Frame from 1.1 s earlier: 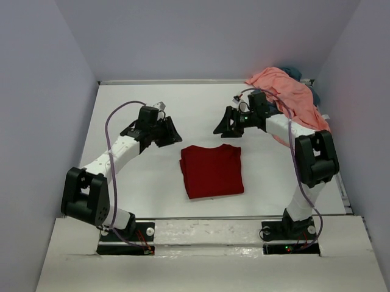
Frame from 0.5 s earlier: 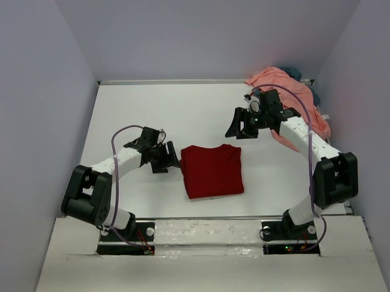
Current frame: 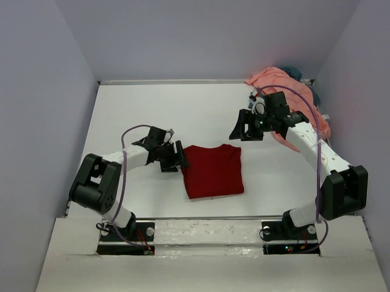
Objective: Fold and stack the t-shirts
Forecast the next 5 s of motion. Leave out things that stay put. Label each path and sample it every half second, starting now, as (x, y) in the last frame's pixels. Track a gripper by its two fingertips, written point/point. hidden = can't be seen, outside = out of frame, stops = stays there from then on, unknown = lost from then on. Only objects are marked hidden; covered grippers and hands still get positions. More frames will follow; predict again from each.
folded red t-shirt: (213, 172) (215, 171) (214, 169) (205, 157) (185, 131) (158, 115) (134, 108) (128, 107) (126, 106) stops
robot's left gripper: (178, 170)/(190, 166) (188, 166)/(198, 163) (193, 164)/(193, 164) (187, 150)/(187, 150) (167, 125)/(167, 125) (138, 112)/(138, 112) (112, 107)/(112, 107) (100, 104)/(109, 103) (93, 98)/(109, 94) (122, 95)/(122, 95) (128, 116)/(128, 116)

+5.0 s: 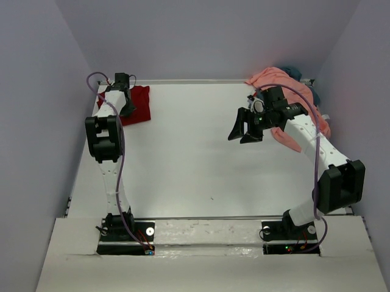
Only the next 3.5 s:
folded red t-shirt: (124, 106) (123, 104) (120, 103) (118, 102) stops
robot's left gripper: (128, 116)/(128, 116) (127, 113)/(127, 113) (118, 112)/(118, 112) (117, 110)/(117, 110) (119, 107)/(119, 107) (105, 99)/(122, 92) (128, 115)/(146, 110) (145, 134)/(166, 128)

